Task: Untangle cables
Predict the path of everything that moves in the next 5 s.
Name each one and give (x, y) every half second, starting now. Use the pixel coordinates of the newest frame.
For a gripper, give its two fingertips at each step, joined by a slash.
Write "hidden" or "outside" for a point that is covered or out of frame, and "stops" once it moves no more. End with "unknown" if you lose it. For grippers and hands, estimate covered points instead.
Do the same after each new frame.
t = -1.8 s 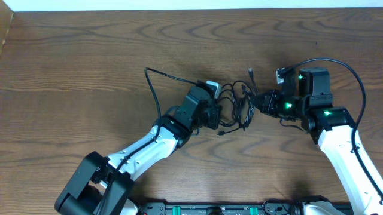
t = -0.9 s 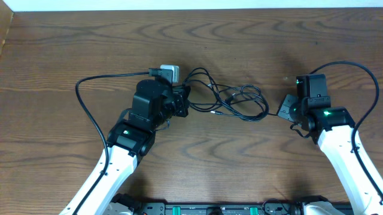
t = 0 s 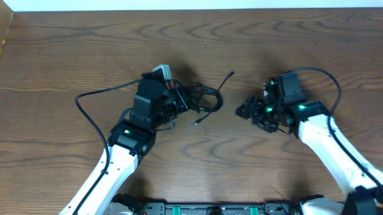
tangled black cables: (203, 97) (213, 103) (224, 118) (227, 130) (225, 137) (231, 134) (220, 120) (221, 117) (225, 116) (228, 113) (229, 118)
robot's left gripper: (192, 88)/(193, 88) (206, 85)/(207, 85) (189, 109)/(211, 107) (199, 94)/(219, 112) (214, 108)/(219, 112) (219, 107)/(220, 108) (204, 96)/(205, 97) (203, 95)/(204, 96) (209, 95)/(210, 96) (210, 98)/(211, 99) (211, 100)/(212, 101)
robot's right gripper: (238, 111)/(252, 120) (224, 106)/(230, 113) (240, 96)/(240, 96) (241, 110)/(241, 110) (234, 116)/(234, 115) (250, 112)/(250, 112) (263, 105)/(266, 104) (240, 107)/(244, 108) (224, 95)/(227, 98) (218, 81)/(221, 85) (230, 88)/(232, 89)

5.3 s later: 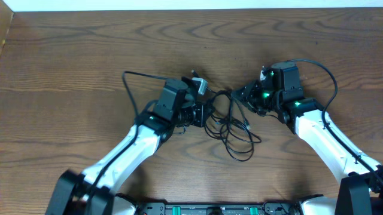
tangled black cables: (230, 122) (233, 125) (235, 127) (237, 130) (232, 131) (226, 133) (226, 132) (228, 130) (230, 127) (224, 129) (221, 129)
robot's left gripper: (213, 108)/(214, 108) (215, 111)/(216, 112) (218, 114)/(219, 115) (217, 117)/(218, 117) (207, 118)/(208, 118) (204, 116)/(205, 116) (204, 116)/(205, 116) (204, 117)/(206, 117) (208, 120)/(209, 120) (205, 118)/(206, 118) (197, 112)/(198, 112)
robot's right gripper: (234, 93)/(237, 96) (234, 101)/(235, 103) (230, 96)/(232, 99) (227, 101)/(227, 101) (253, 103)/(253, 103) (237, 101)/(242, 104) (222, 103)/(223, 105) (220, 101)/(222, 103) (216, 101)/(217, 103) (220, 106)/(220, 106) (250, 98)/(251, 99)

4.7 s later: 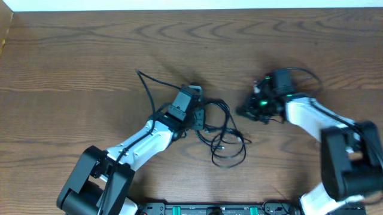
tangled black cables: (221, 130) (220, 129) (220, 128) (220, 128) (221, 127) (222, 125) (223, 124) (214, 123) (221, 127) stops
robot's left gripper: (199, 114)/(201, 114) (197, 112)/(198, 112) (197, 112)/(198, 112) (197, 112)/(198, 112) (197, 112)/(199, 112) (197, 112)/(199, 113) (201, 115)/(202, 115) (189, 108)/(190, 108) (198, 109)/(199, 109) (198, 111)/(199, 112) (197, 113)/(198, 114)
robot's right gripper: (238, 111)/(238, 111) (228, 103)/(234, 106) (218, 99)/(221, 102) (216, 100)/(218, 102) (215, 97)/(216, 100) (212, 95)/(214, 97) (211, 97)/(211, 97) (254, 97)/(254, 97) (228, 98)/(232, 101) (218, 98)/(220, 100) (218, 97)/(219, 99)

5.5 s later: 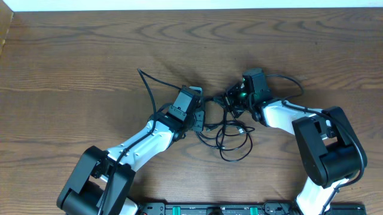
tangled black cables: (223, 127) (224, 129) (223, 127) (220, 128) (217, 130) (220, 138) (221, 143) (222, 143) (224, 140) (221, 143) (221, 143)
robot's left gripper: (198, 115)/(199, 115) (199, 116)/(200, 117) (197, 117)/(198, 117) (190, 112)/(191, 112) (192, 113)/(193, 114) (203, 120)/(204, 121) stops
robot's right gripper: (216, 96)/(217, 98) (215, 100)/(216, 102) (214, 102)/(214, 102) (263, 103)/(264, 103) (227, 98)/(234, 98) (227, 116)/(231, 113) (230, 117)/(235, 113) (231, 117)/(231, 117) (244, 99)/(244, 99) (228, 114)/(233, 109) (228, 116)/(232, 113)

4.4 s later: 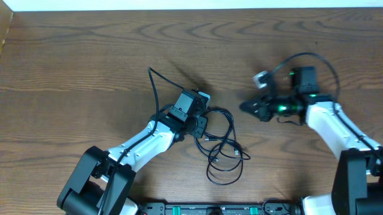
tangled black cables: (221, 143) (221, 143) (221, 143) (223, 137) (222, 134) (220, 132) (220, 132) (221, 129) (224, 127) (234, 124) (238, 121)
robot's left gripper: (202, 121)/(202, 121) (202, 121)/(202, 121) (201, 121)/(202, 121) (202, 120)/(203, 121) (198, 118)/(199, 119) (198, 118)/(199, 119) (198, 119)/(199, 119) (198, 118)/(199, 119) (198, 118)/(199, 118) (217, 118)/(218, 119) (220, 110)/(220, 111)
robot's right gripper: (239, 108)/(241, 106) (228, 116)/(233, 112) (229, 115)/(229, 115) (244, 106)/(244, 106) (260, 95)/(260, 95) (243, 98)/(246, 98) (220, 100)/(227, 105) (215, 95)/(217, 96) (242, 67)/(242, 67) (248, 78)/(248, 78) (238, 80)/(238, 80)

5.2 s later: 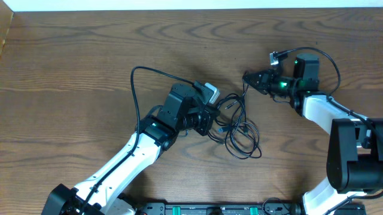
tangled black cables: (236, 121) (237, 121) (231, 119) (225, 118) (221, 117) (215, 121) (220, 112) (225, 108) (230, 100) (235, 95) (243, 97)
robot's left gripper: (219, 111)/(220, 112) (221, 106)/(222, 107) (219, 104)/(220, 105) (207, 102)/(208, 103) (206, 101)/(207, 102) (197, 106)/(198, 106) (181, 103)/(182, 103) (190, 93)/(192, 93) (203, 81)/(204, 81) (211, 77)/(212, 78) (206, 78)/(207, 78)
robot's right gripper: (244, 78)/(244, 78) (234, 88)/(234, 88) (233, 84)/(238, 88) (238, 90)/(245, 95) (216, 128)/(228, 124) (223, 126)/(223, 126) (330, 93)/(330, 93) (319, 104)/(319, 104) (269, 104)/(291, 113) (244, 110)/(261, 116) (273, 112)/(280, 115)

